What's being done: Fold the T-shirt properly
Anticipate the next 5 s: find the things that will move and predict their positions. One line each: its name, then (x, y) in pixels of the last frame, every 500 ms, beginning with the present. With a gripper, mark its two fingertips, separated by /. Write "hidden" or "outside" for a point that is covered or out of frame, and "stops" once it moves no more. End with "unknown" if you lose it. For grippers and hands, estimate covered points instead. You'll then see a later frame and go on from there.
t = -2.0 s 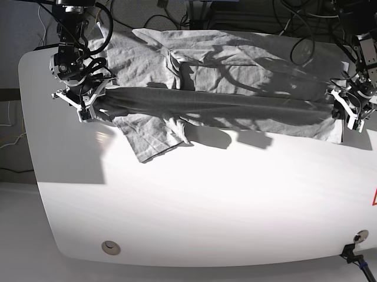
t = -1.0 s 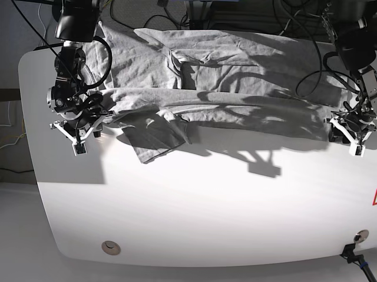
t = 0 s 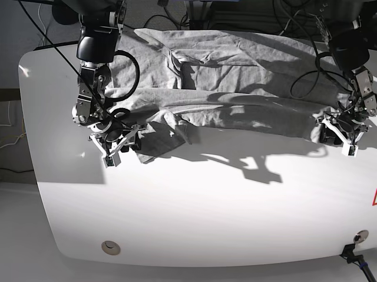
grey T-shirt: (212, 86) (212, 86) (212, 86) (213, 84) (215, 82) (216, 79) (216, 79) (216, 79) (218, 99) (216, 104) (216, 104)
robot's left gripper: (335, 146)/(323, 145) (330, 147)/(319, 146) (325, 147)/(324, 147) (334, 156)/(333, 156) (351, 137)/(350, 137) (336, 117)/(335, 116) (358, 141)/(344, 136) (312, 120)/(302, 115) (314, 131)/(304, 128) (342, 141)/(330, 137) (351, 119)/(336, 118)
robot's right gripper: (138, 149)/(128, 150) (151, 147)/(141, 149) (147, 148)/(146, 148) (137, 151)/(136, 151) (130, 117)/(129, 118) (133, 103)/(129, 105) (131, 107)/(112, 115) (142, 96)/(141, 96) (140, 116)/(140, 116) (139, 120)/(138, 120) (138, 120)/(138, 120)

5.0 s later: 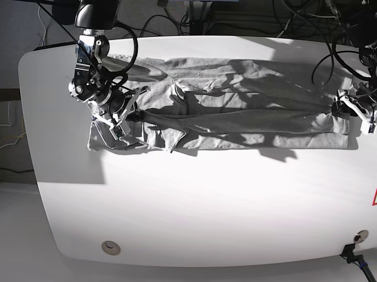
grey T-shirt: (216, 104) (216, 104) (216, 104) (216, 104) (215, 103) (199, 104) (188, 104) (183, 104) stops
robot's left gripper: (351, 119)/(336, 118) (362, 118)/(347, 117) (340, 121)/(325, 121) (333, 120)/(332, 120) (333, 114)/(332, 113) (289, 126)/(288, 126) (229, 124)/(227, 123) (220, 118)/(219, 117) (206, 135)/(196, 125) (259, 120)/(249, 112) (246, 107)/(237, 100)

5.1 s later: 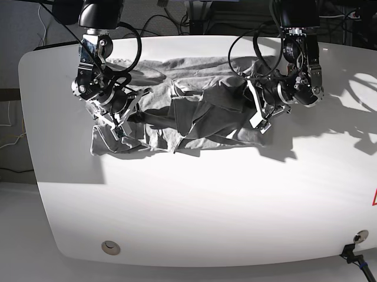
grey T-shirt: (183, 104) (183, 104) (184, 102) (182, 102) (180, 102) (190, 102) (194, 102) (195, 102) (197, 102) stops
robot's left gripper: (243, 107)/(234, 101) (207, 100)/(200, 91) (198, 98)/(192, 88) (257, 114)/(248, 106) (254, 111)/(246, 105) (270, 113)/(261, 108) (271, 114)/(263, 108) (271, 114)/(262, 108) (269, 114)/(260, 108) stops
robot's right gripper: (142, 119)/(142, 119) (143, 119)/(142, 119) (143, 119)/(143, 119) (143, 120)/(143, 120) (111, 141)/(93, 144) (89, 123)/(72, 118) (132, 121)/(115, 119) (131, 119)/(128, 118) (148, 120)/(135, 119) (159, 118)/(148, 119) (139, 128)/(137, 129)

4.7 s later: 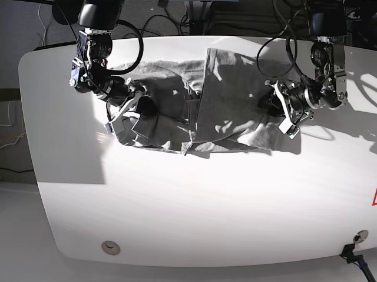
grey T-shirt: (199, 103) (197, 105) (211, 95) (213, 93) (214, 90) (212, 90) (212, 90) (214, 92) (216, 93) (216, 93) (219, 92)
robot's left gripper: (269, 114)/(260, 108) (262, 112)/(254, 106) (244, 109)/(236, 103) (234, 110)/(226, 104) (251, 126)/(242, 119) (300, 128)/(291, 121) (302, 123)/(293, 117) stops
robot's right gripper: (153, 118)/(151, 118) (148, 125)/(145, 125) (187, 113)/(185, 113) (217, 108)/(214, 108) (236, 120)/(225, 123) (177, 134)/(164, 138) (175, 107)/(163, 111) (249, 129)/(238, 133) (154, 111)/(142, 114) (166, 84)/(154, 87) (228, 79)/(217, 84)

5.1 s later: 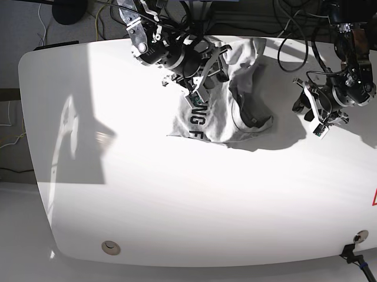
grey T-shirt: (220, 92) (224, 90) (224, 90) (231, 101) (234, 107) (233, 110) (231, 116) (228, 121) (224, 123) (220, 124) (217, 125)
robot's left gripper: (303, 121)/(293, 114) (314, 148)/(303, 140) (245, 96)/(237, 86) (258, 116)/(251, 109) (282, 165)/(272, 157) (260, 99)/(251, 90) (269, 123)/(260, 116) (268, 143)/(259, 136) (284, 156)/(275, 149) (300, 115)/(300, 115) (295, 47)/(295, 46)
robot's right gripper: (226, 82)/(215, 87) (221, 123)/(209, 129) (212, 138)/(200, 143) (191, 125)/(180, 129) (200, 132)/(189, 138) (208, 125)/(208, 125) (197, 112)/(197, 112) (182, 142)/(182, 142) (191, 151)/(191, 151) (135, 109)/(135, 109) (145, 36)/(145, 36)

